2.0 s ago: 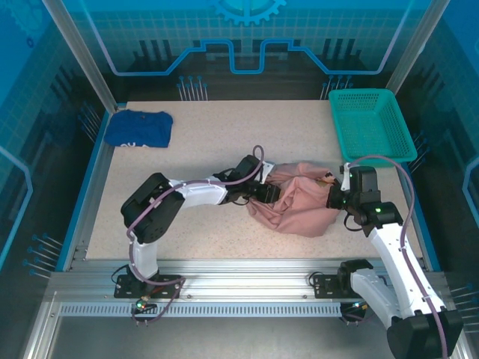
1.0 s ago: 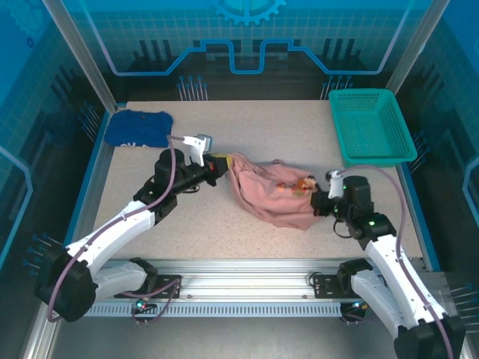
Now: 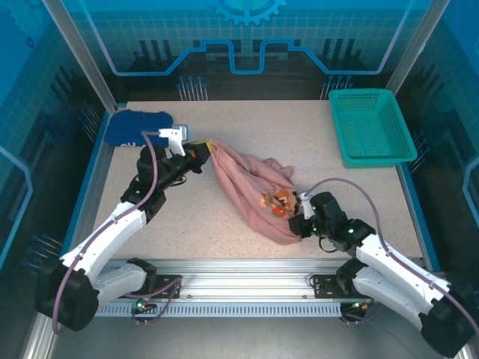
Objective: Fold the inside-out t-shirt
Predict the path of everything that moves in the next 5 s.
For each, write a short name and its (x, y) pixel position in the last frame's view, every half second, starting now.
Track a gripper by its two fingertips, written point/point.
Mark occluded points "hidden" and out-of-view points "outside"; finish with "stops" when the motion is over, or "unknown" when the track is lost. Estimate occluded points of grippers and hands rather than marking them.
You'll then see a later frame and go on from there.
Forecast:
pink t-shirt: (260, 192) (258, 193) (257, 186) (255, 166) (256, 171) (256, 175) (254, 184) (253, 189) stops
robot's left gripper: (209, 143)/(210, 143) (223, 139)/(223, 139) (223, 139)/(223, 140) (209, 124)/(209, 125) (213, 116)/(213, 116) (230, 135)/(230, 135) (194, 146)/(203, 146) (210, 183)/(223, 180) (234, 177)/(241, 171) (231, 166)/(232, 166) (213, 167)/(213, 167)
robot's right gripper: (290, 221)/(296, 219) (270, 182)/(282, 176) (241, 156)/(245, 154) (271, 112)/(271, 112) (290, 124)/(290, 124) (302, 133)/(302, 133) (257, 158)/(257, 158) (251, 166)/(251, 166) (251, 166)/(251, 166) (255, 161)/(257, 160) (269, 185)/(280, 180)

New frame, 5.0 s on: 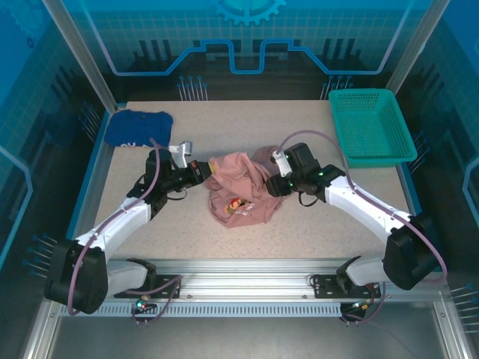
pink t-shirt: (250, 187) (250, 183) (255, 187) (263, 194) (264, 196) (263, 195) (260, 194) (262, 194) (262, 194) (259, 191) (254, 191)
robot's left gripper: (213, 168)/(213, 168) (204, 163)/(204, 163) (192, 154)/(192, 154) (207, 186)/(224, 190) (251, 187)/(262, 194) (254, 173)/(254, 173) (249, 166)/(249, 166) (248, 168)/(248, 167) (247, 169)/(248, 169) (235, 160)/(235, 160) (220, 153)/(225, 152)
robot's right gripper: (269, 185)/(280, 181) (291, 165)/(292, 165) (299, 154)/(300, 154) (280, 178)/(280, 178) (280, 177)/(280, 177) (285, 174)/(285, 174) (284, 176)/(292, 171) (256, 194)/(259, 190) (257, 178)/(263, 173) (259, 168)/(260, 168) (256, 178)/(256, 178)

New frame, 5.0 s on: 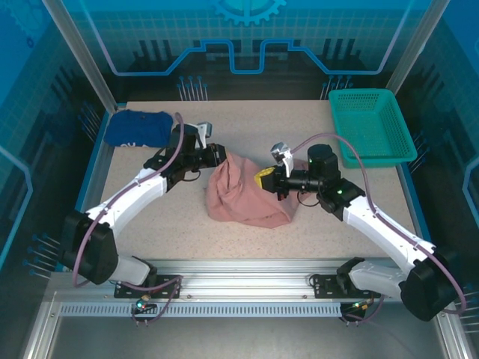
robot's left gripper: (220, 153)/(225, 152) (214, 160)/(216, 159) (193, 169)/(196, 168) (204, 177)/(211, 176) (223, 180)/(232, 177) (233, 170)/(234, 170) (237, 173)/(238, 173) (238, 175)/(238, 175) (239, 176)/(239, 176) (239, 176)/(239, 176) (226, 169)/(226, 169)
robot's right gripper: (256, 178)/(256, 178) (234, 188)/(240, 183) (226, 177)/(232, 173) (237, 169)/(237, 169) (240, 168)/(240, 168) (258, 160)/(259, 160) (275, 171)/(280, 168) (256, 198)/(260, 191) (252, 194)/(258, 186) (255, 187)/(255, 186) (267, 180)/(267, 179)

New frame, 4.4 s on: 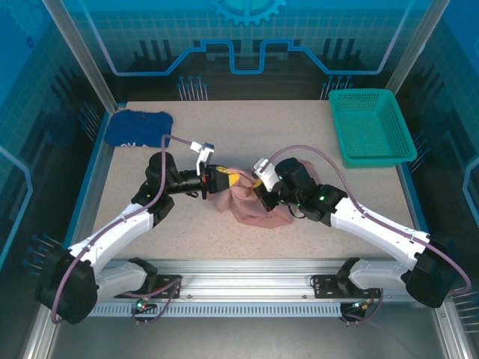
robot's left gripper: (239, 176)/(239, 176) (230, 170)/(230, 170) (214, 184)/(221, 185) (233, 187)/(245, 195) (252, 192)/(257, 197) (256, 198)/(256, 198) (248, 190)/(248, 191) (242, 182)/(242, 182) stops
robot's right gripper: (255, 187)/(255, 187) (264, 180)/(264, 180) (274, 177)/(274, 177) (267, 188)/(267, 188) (272, 194)/(272, 194) (282, 191)/(282, 191) (281, 185)/(281, 185) (272, 194)/(278, 187) (251, 188)/(255, 181) (252, 180)/(252, 180) (253, 185)/(264, 174)

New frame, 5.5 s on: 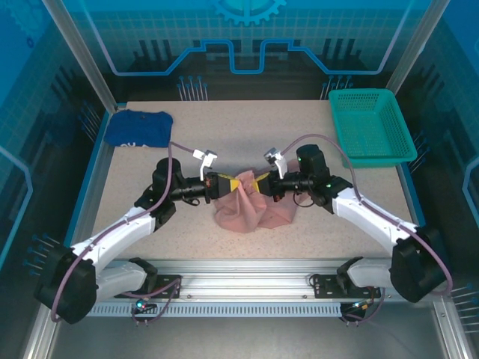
robot's left gripper: (238, 182)/(238, 182) (211, 179)/(220, 180) (229, 201)/(237, 203) (235, 188)/(246, 191) (238, 185)/(241, 186) (224, 179)/(224, 179) (227, 192)/(228, 192) (225, 197)/(233, 201) (227, 204)/(241, 216) (240, 205)/(242, 208) (227, 201)/(227, 201)
robot's right gripper: (253, 184)/(254, 184) (247, 184)/(247, 184) (248, 181)/(248, 181) (248, 179)/(248, 179) (251, 176)/(251, 176) (270, 171)/(270, 171) (268, 175)/(268, 175) (266, 179)/(266, 179) (266, 179)/(267, 179) (267, 179)/(267, 179) (263, 180)/(270, 175)

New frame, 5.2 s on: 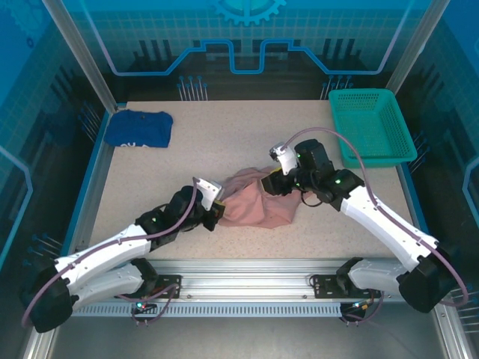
pink t-shirt: (260, 197) (260, 197) (260, 197) (262, 197) (262, 197) (261, 197) (259, 198) (257, 202) (260, 180) (263, 159) (266, 137)
robot's left gripper: (223, 206)/(224, 206) (223, 207)/(223, 207) (223, 207)/(223, 207) (242, 208)/(244, 211) (245, 208)/(255, 221) (241, 189)/(258, 204) (173, 174)/(195, 171) (198, 187)/(218, 182) (218, 183)/(231, 179) (228, 161)/(228, 161) (211, 143)/(213, 144)
robot's right gripper: (263, 181)/(272, 175) (253, 187)/(264, 180) (251, 181)/(252, 180) (275, 162)/(275, 162) (278, 168)/(278, 168) (270, 169)/(271, 169) (222, 216)/(224, 212) (270, 169)/(284, 164) (288, 166)/(302, 166) (298, 142)/(299, 142) (330, 128)/(333, 128)

